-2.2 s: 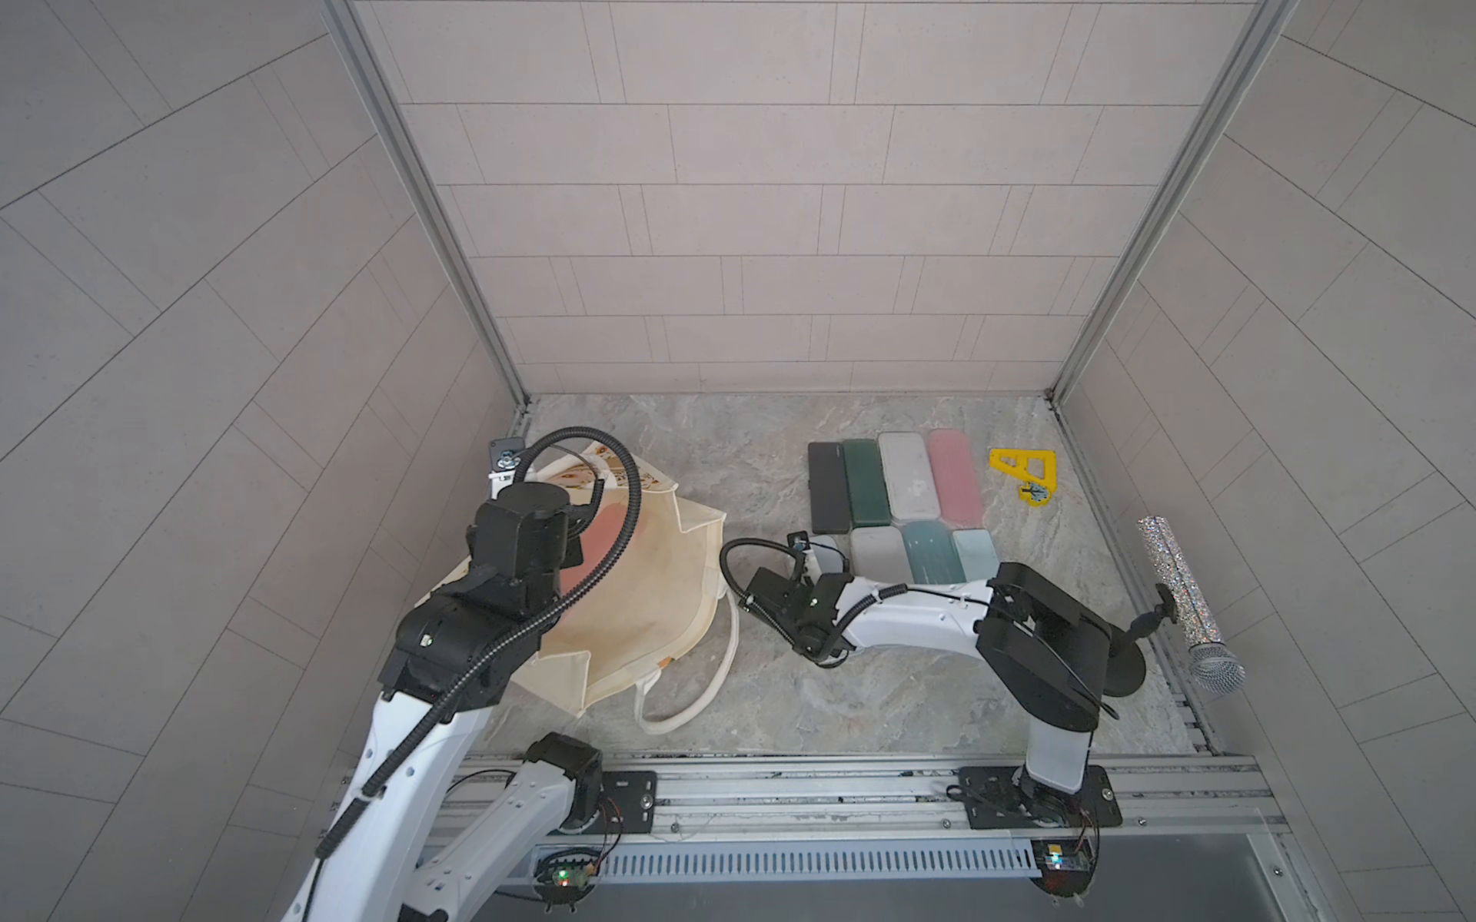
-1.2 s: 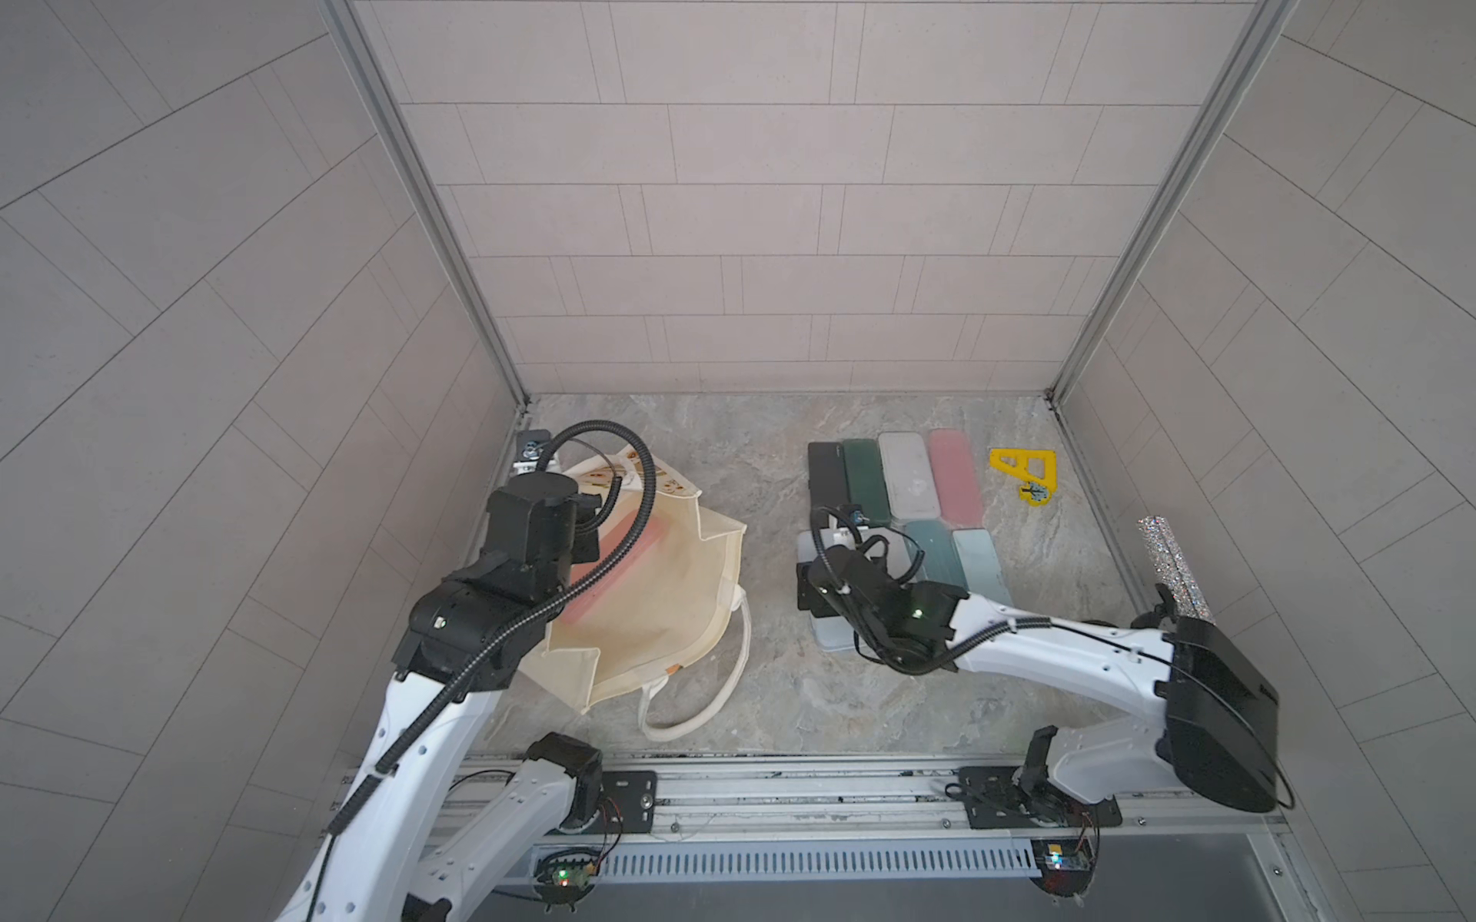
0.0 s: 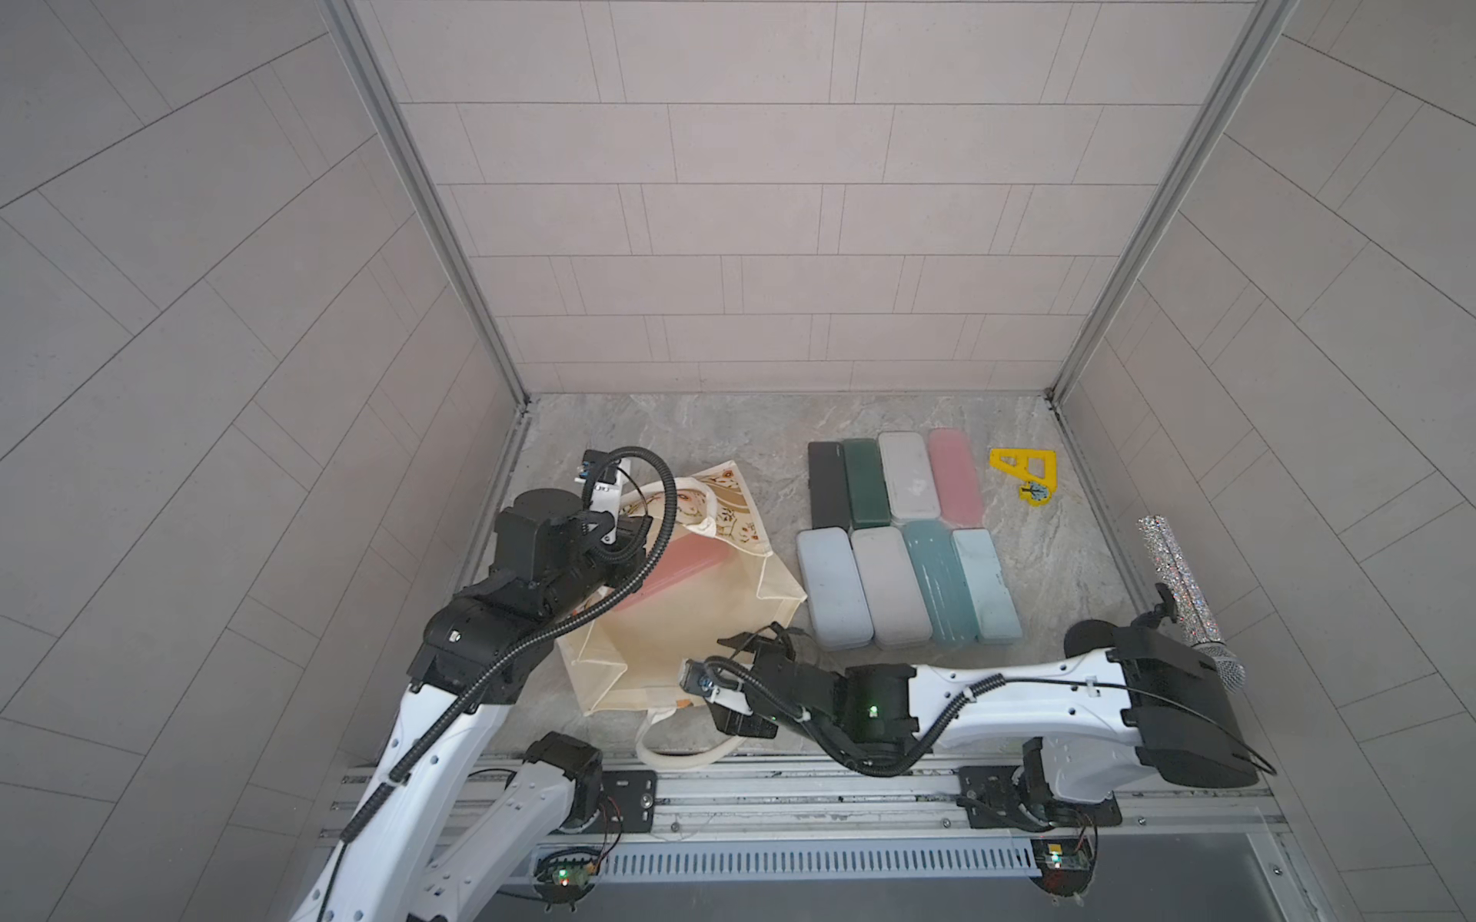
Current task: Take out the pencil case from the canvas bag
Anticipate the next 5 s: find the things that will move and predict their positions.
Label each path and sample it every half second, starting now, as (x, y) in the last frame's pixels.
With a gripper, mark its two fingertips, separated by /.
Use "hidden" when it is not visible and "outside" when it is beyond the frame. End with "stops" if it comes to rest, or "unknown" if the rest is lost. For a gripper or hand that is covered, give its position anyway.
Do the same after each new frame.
right gripper: (722, 643)/(773, 627) (701, 620)/(745, 625) (690, 596)/(730, 599) (680, 575)/(717, 577) (674, 562)/(711, 566) (677, 556)/(714, 561) (682, 551)/(719, 556) stops

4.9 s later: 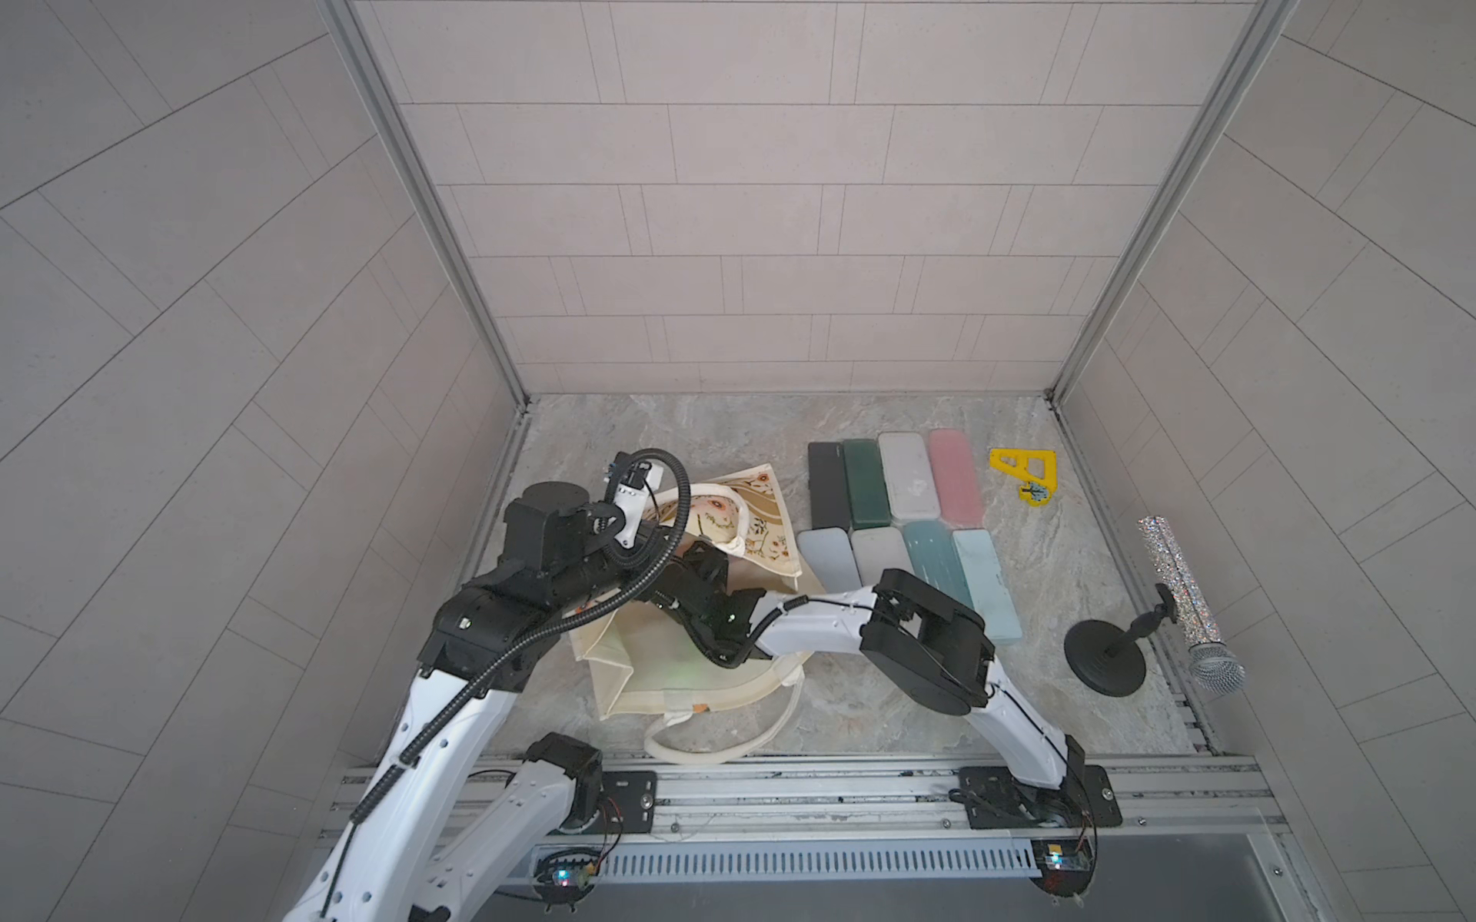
cream floral canvas bag: (690, 592) (687, 596) (687, 597) (687, 599) (685, 591) (677, 573) (654, 562) (619, 565) (600, 568) stops
pink pencil case: (692, 567) (693, 570) (695, 578) (696, 599) (703, 608) (727, 573) (756, 527) (789, 485) (790, 469) (774, 471) (779, 477)
left gripper: (650, 535)/(660, 535) (650, 535)/(660, 535) (650, 535)/(660, 535) (650, 534)/(659, 534) (646, 526)/(655, 526) (639, 505)/(648, 505) (623, 491)/(632, 491) (601, 498)/(611, 498) (591, 504)/(600, 504) stops
right gripper: (690, 546)/(722, 553) (693, 552)/(723, 555) (699, 559)/(727, 561) (712, 582)/(746, 583) (724, 600)/(763, 597) (741, 579)/(766, 571) (756, 544)/(777, 542) (784, 500)/(805, 496) (781, 476)/(802, 472) (761, 468)/(782, 466) (759, 466)/(782, 466)

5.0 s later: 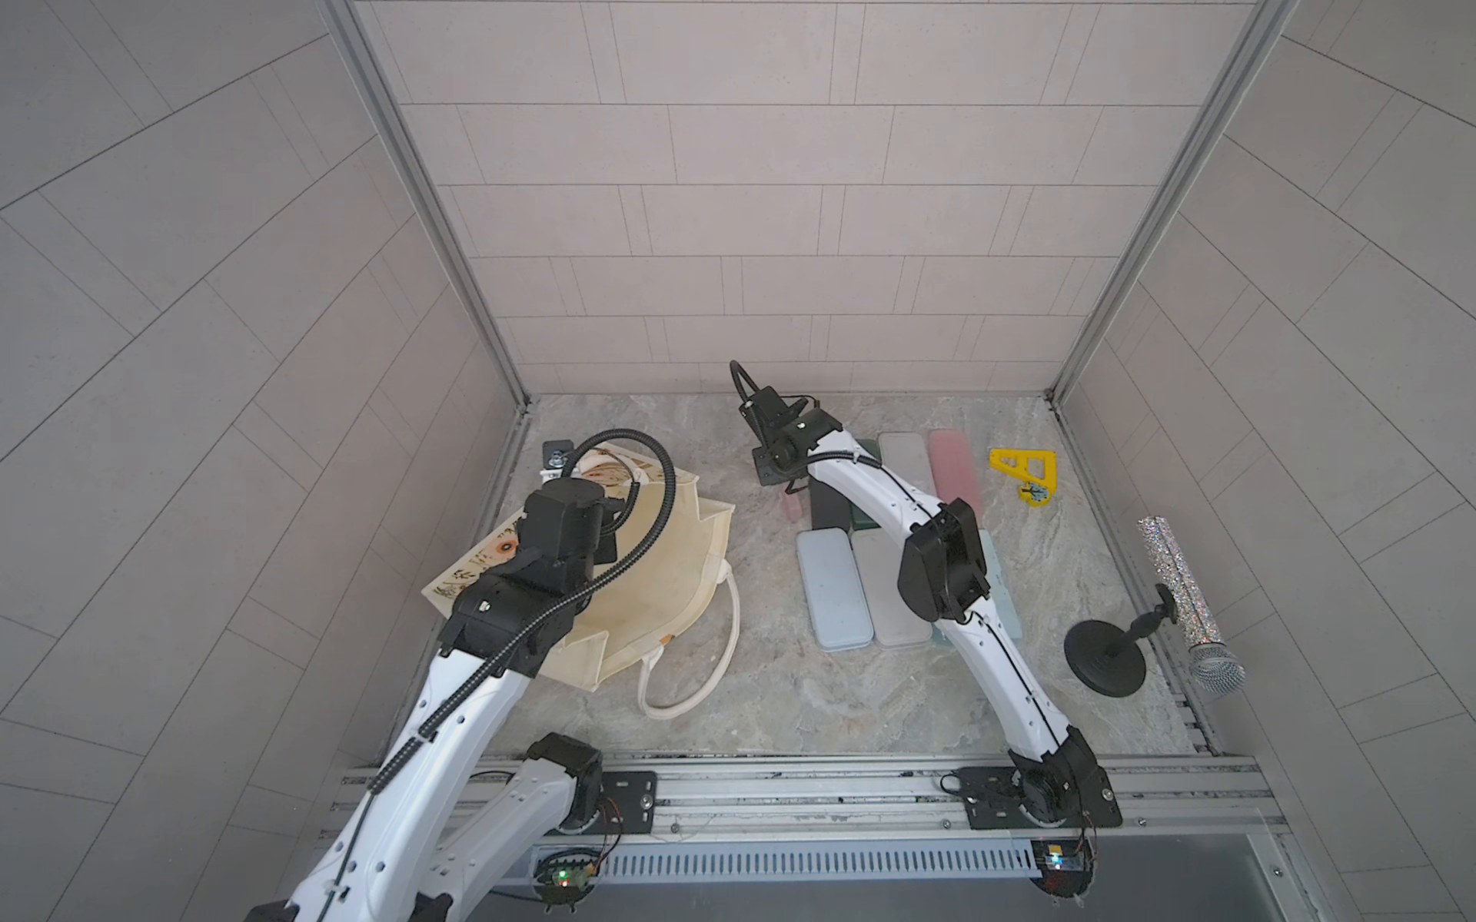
right gripper: (759, 466)/(782, 466) (754, 472)/(779, 471) (748, 479)/(775, 476) (742, 485)/(772, 483) (739, 488)/(771, 486) (741, 486)/(773, 486) (746, 488)/(769, 493) (756, 491)/(763, 505) (760, 491)/(767, 505) stops

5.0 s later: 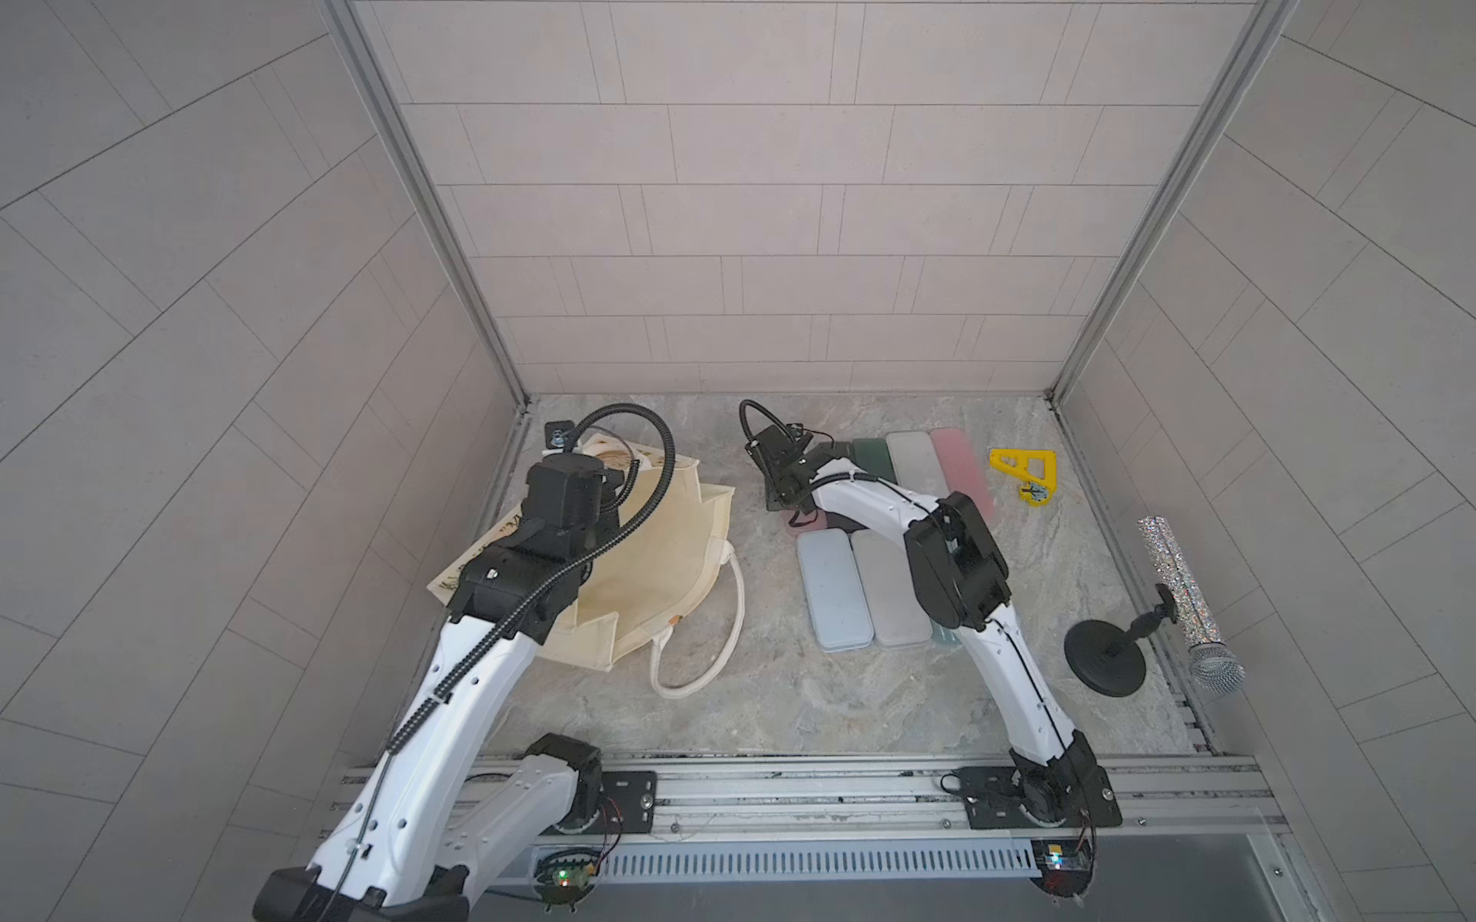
cream floral canvas bag: (597, 551) (597, 551) (597, 551) (600, 537) (620, 520) (652, 529) (656, 538) (640, 503) (623, 468) (628, 469) (634, 478)
left gripper: (590, 484)/(600, 484) (590, 484)/(600, 484) (589, 484)/(599, 484) (584, 467)/(594, 467) (595, 456)/(604, 457) (628, 502)/(638, 507) (634, 564)/(643, 568) (632, 502)/(641, 506) (630, 451)/(639, 455) (644, 455)/(661, 461) (628, 464)/(670, 466)
right gripper: (768, 491)/(775, 505) (776, 489)/(783, 502) (777, 482)/(784, 497) (798, 481)/(805, 503) (843, 506)/(852, 539) (869, 530)/(880, 567) (865, 530)/(876, 569) (870, 530)/(881, 569) (872, 530)/(883, 569) (868, 531)/(881, 572) (879, 524)/(889, 567)

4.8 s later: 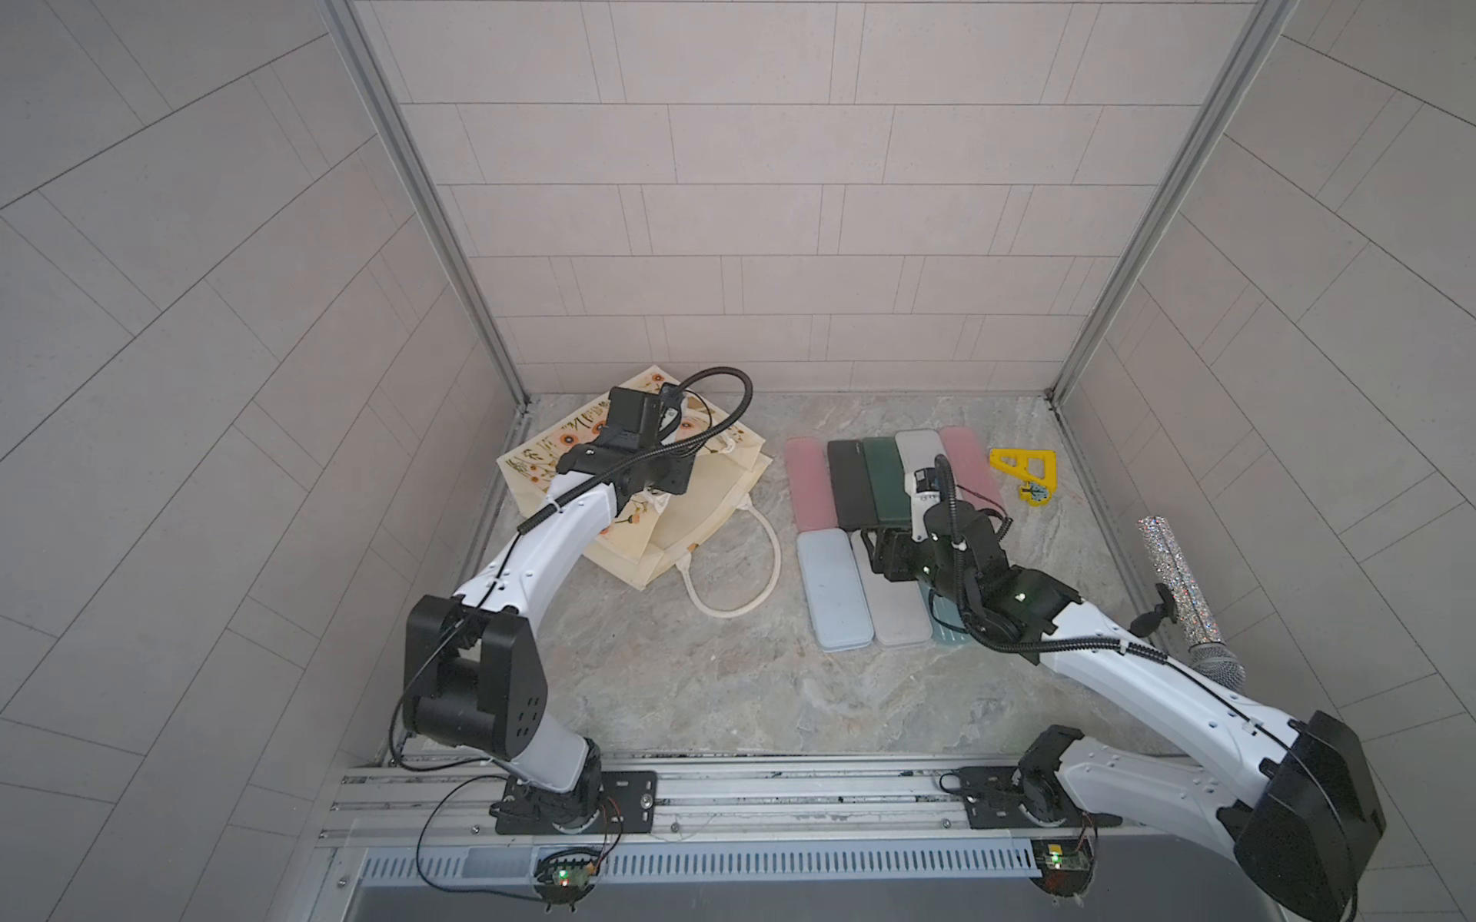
left gripper: (657, 468)/(680, 475) (574, 462)/(651, 454) (533, 547)/(626, 514) (544, 559)/(633, 547) (540, 539)/(623, 521) (552, 535)/(631, 519) (563, 508)/(652, 494) (615, 494)/(692, 502) (673, 481)/(734, 514) (711, 478)/(764, 526) (716, 483)/(767, 528)
right gripper: (865, 532)/(879, 574) (907, 508)/(911, 554) (954, 492)/(945, 540) (975, 515)/(971, 554) (962, 524)/(973, 559) (961, 530)/(1038, 541) (956, 524)/(1038, 536) (971, 506)/(1054, 526) (991, 486)/(1072, 517) (1001, 475)/(1082, 512) (1001, 477)/(1082, 512)

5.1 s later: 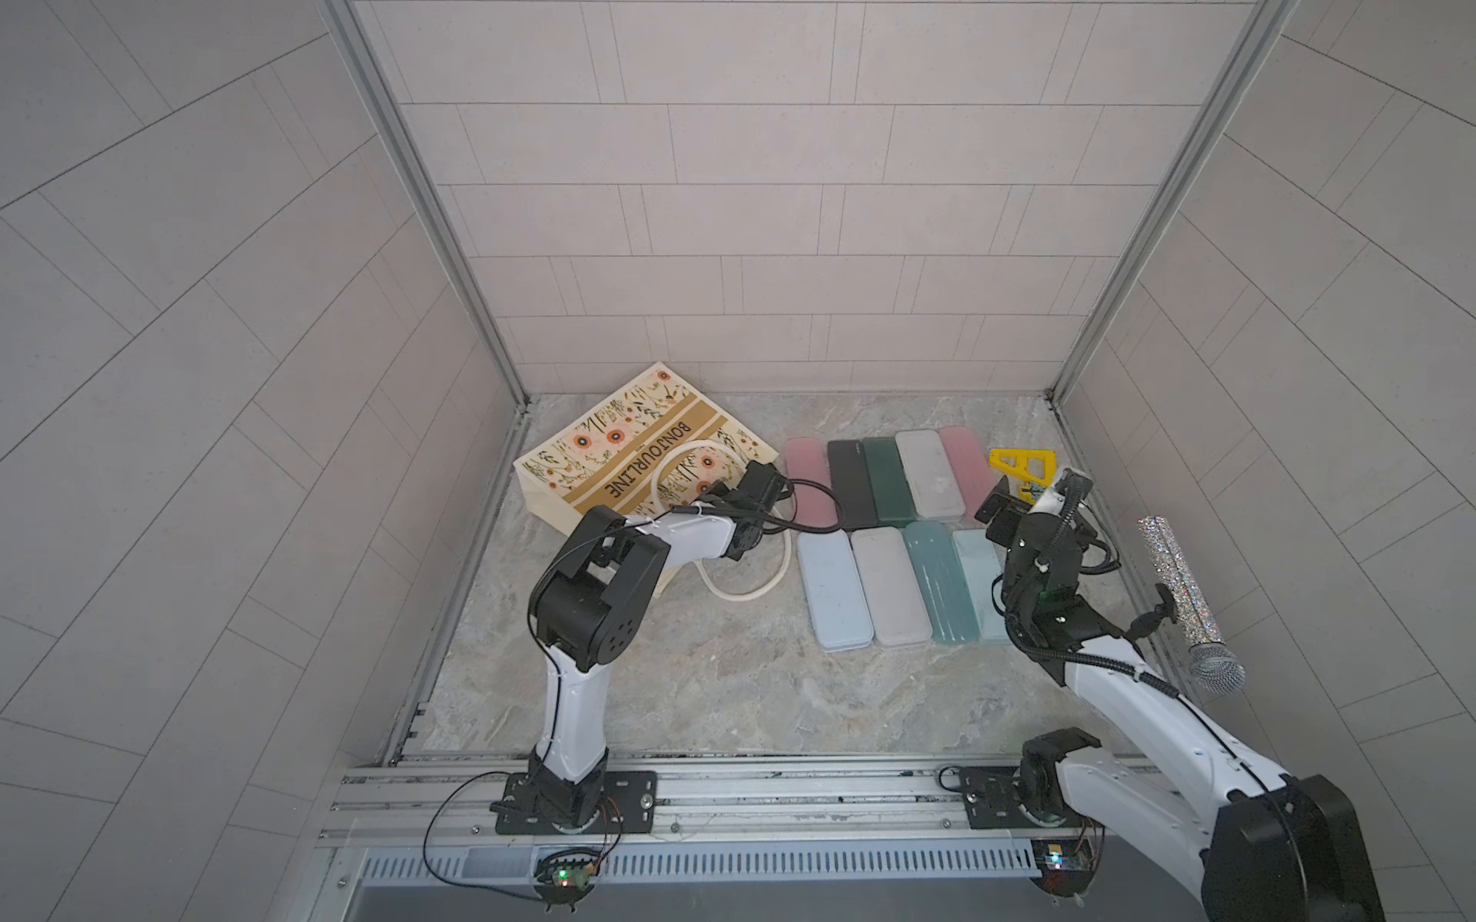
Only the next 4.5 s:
cream floral canvas bag: (646, 473) (632, 466) (651, 470) (653, 470) (642, 467) (639, 464) (638, 463) (645, 460) (687, 441) (730, 423)
left gripper: (717, 484)/(768, 528) (713, 470)/(763, 514) (681, 416)/(695, 425) (611, 388)/(624, 390) (575, 388)/(604, 382) (550, 383)/(608, 375) (542, 447)/(602, 443) (556, 511)/(611, 511) (637, 506)/(690, 506) (717, 501)/(768, 501)
right gripper: (1001, 477)/(1082, 512) (999, 477)/(1079, 512) (994, 479)/(1077, 514) (994, 479)/(1077, 514) (982, 481)/(1067, 512) (954, 483)/(1041, 508) (935, 484)/(1025, 507) (922, 484)/(1015, 507) stops

